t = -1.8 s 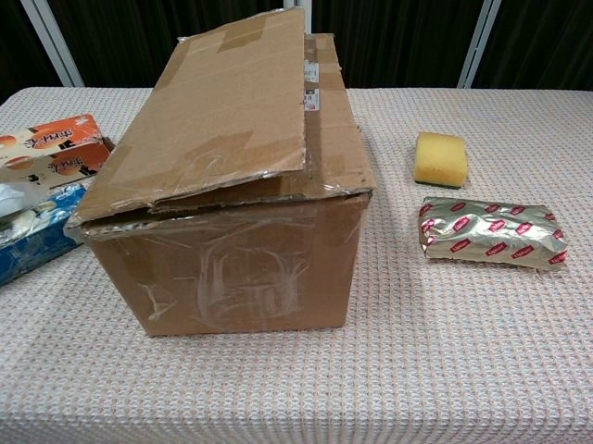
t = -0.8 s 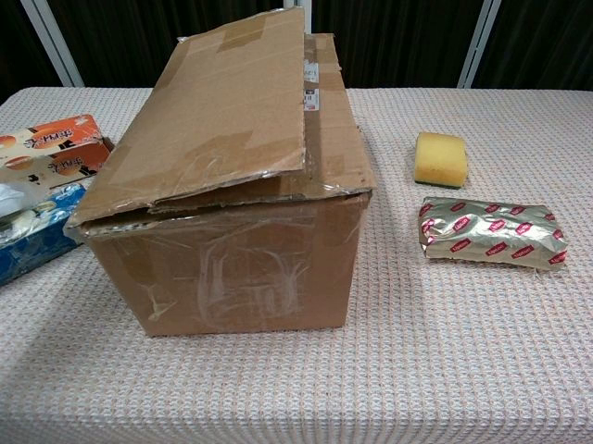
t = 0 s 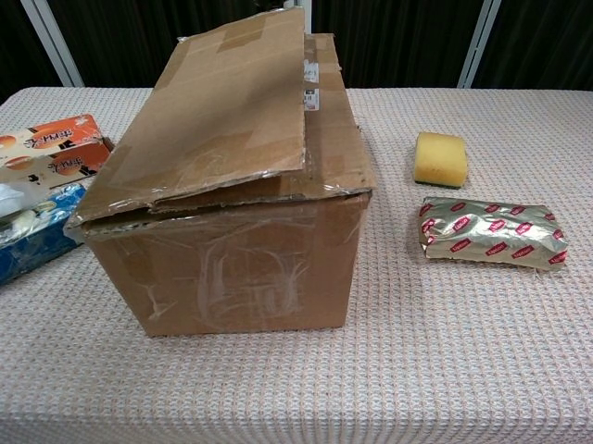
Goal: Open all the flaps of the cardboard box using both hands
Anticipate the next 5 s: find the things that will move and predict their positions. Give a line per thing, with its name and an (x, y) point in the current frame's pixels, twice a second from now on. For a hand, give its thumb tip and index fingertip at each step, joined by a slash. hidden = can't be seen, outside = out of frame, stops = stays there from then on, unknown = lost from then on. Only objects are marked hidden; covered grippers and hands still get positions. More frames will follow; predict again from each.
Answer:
brown cardboard box: (229, 183) (229, 183) (229, 183) (224, 180) (207, 172) (201, 172) (207, 179) (213, 185) stops
left robot hand: outside (304, 2)/(355, 61) (287, 22)/(320, 93) (248, 0)/(284, 70) outside outside outside outside outside outside outside
right robot hand: outside outside outside outside outside outside outside outside outside (181, 28)/(158, 92) (174, 51)/(155, 116)

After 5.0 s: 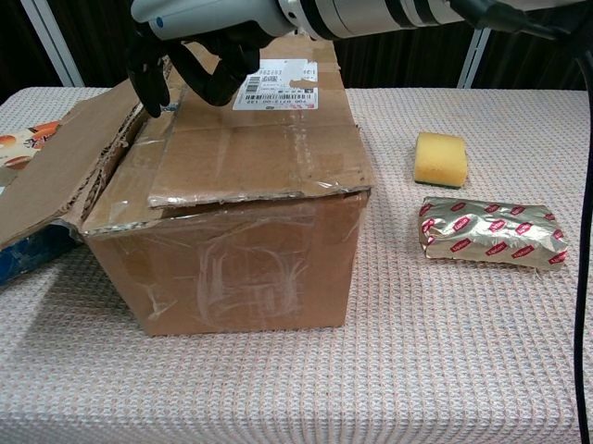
brown cardboard box: (213, 185) (220, 185) (220, 182) (217, 178) (257, 173) (272, 185) (271, 194) (271, 194) (271, 194) (267, 183) (255, 170)
right robot hand: (174, 51)/(155, 116) (191, 51)/(182, 119) outside outside outside outside outside (344, 11)/(301, 62) (323, 55)/(289, 86) outside outside

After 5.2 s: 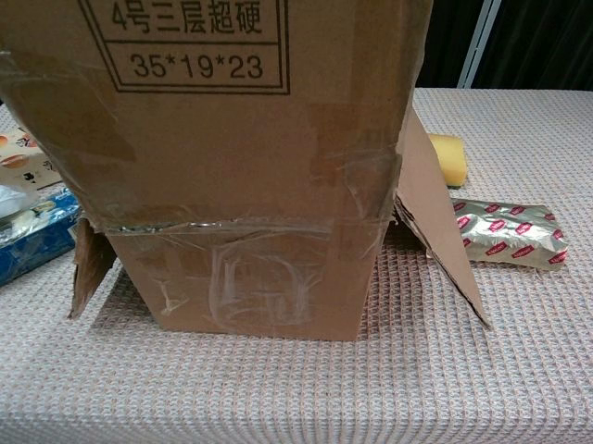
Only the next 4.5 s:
brown cardboard box: (248, 166) (269, 199) (269, 231) (269, 231) (269, 231) (269, 230) (267, 223) (266, 215) (266, 216) (266, 221)
left robot hand: outside outside outside (101, 94)/(102, 0) (228, 125)/(249, 3) (280, 126)/(314, 10) (275, 71)/(301, 0) outside outside outside

